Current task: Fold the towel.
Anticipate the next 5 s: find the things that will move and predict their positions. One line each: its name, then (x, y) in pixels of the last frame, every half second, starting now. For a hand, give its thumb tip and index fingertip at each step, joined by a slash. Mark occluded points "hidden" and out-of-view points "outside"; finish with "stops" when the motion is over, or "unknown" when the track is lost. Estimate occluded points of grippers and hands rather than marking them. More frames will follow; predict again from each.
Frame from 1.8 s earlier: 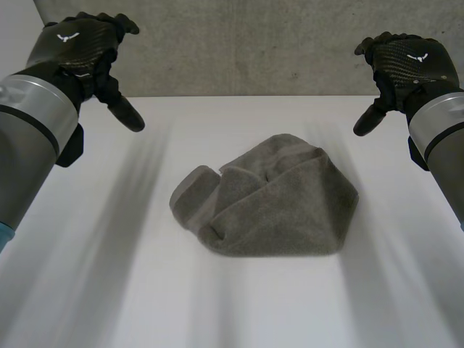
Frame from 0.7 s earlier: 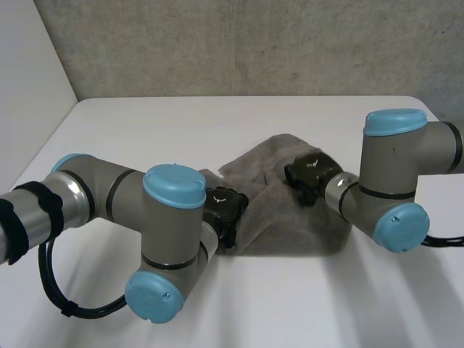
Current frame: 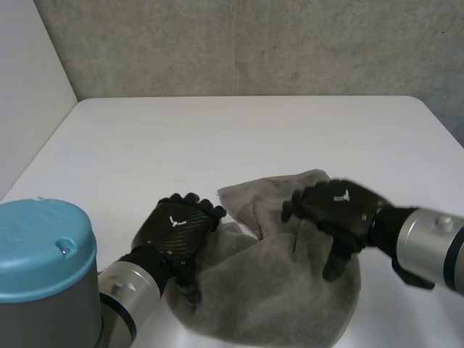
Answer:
gray towel: (262, 265) (261, 268) (244, 227) (228, 186) (217, 168) (216, 184) (228, 167) (241, 159) (244, 137) (224, 83) (213, 171)
left robot hand: (193, 302)/(223, 213) (156, 252)/(178, 181) (153, 218)/(169, 157) (150, 184)/(160, 134) (149, 186)/(158, 141) (152, 240)/(166, 194) (142, 198)/(153, 151) (133, 135)/(142, 92) (128, 70)/(134, 41) (125, 90)/(132, 70) (145, 214)/(155, 176)
right robot hand: (329, 276)/(285, 218) (274, 223)/(234, 186) (298, 187)/(270, 156) (323, 150)/(305, 126) (326, 144)/(311, 120) (298, 184)/(272, 151) (321, 135)/(299, 107) (346, 87)/(330, 64) (355, 62)/(343, 41) (346, 96)/(333, 75) (328, 212)/(309, 184)

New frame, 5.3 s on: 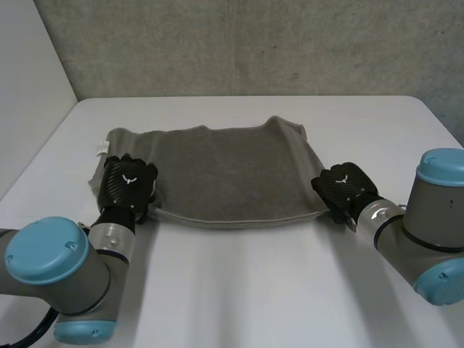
gray towel: (214, 174) (215, 174) (217, 178) (217, 179) (216, 178) (215, 177) (223, 153) (230, 120) (233, 74) (237, 53) (243, 137)
left robot hand: (142, 216)/(154, 176) (136, 216)/(154, 165) (134, 221)/(157, 181) (123, 224)/(144, 194) (105, 224)/(123, 200) (86, 225)/(102, 207) (74, 168)/(90, 142) (71, 112)/(85, 84) (79, 55)/(88, 37) (86, 29)/(91, 15) (83, 121)/(92, 89)
right robot hand: (334, 217)/(317, 188) (348, 223)/(329, 192) (350, 232)/(330, 200) (349, 233)/(329, 201) (349, 234)/(329, 203) (348, 235)/(329, 204) (377, 184)/(362, 157) (395, 127)/(383, 105) (397, 61)/(388, 47) (399, 25)/(391, 16) (401, 108)/(390, 96)

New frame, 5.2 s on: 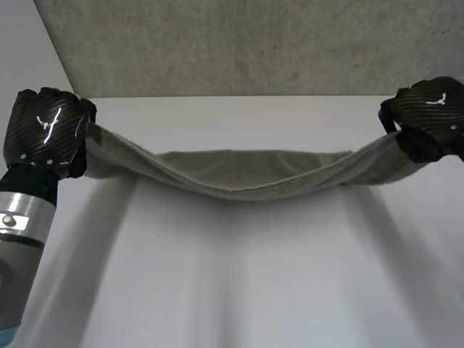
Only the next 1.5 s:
gray towel: (245, 170) (243, 178) (241, 186) (239, 194)
left robot hand: (82, 157)/(92, 118) (93, 162)/(99, 111) (103, 167)/(105, 105) (114, 171)/(112, 98)
right robot hand: (402, 141)/(389, 128) (397, 162)/(380, 134) (391, 182)/(371, 140) (386, 202)/(362, 146)

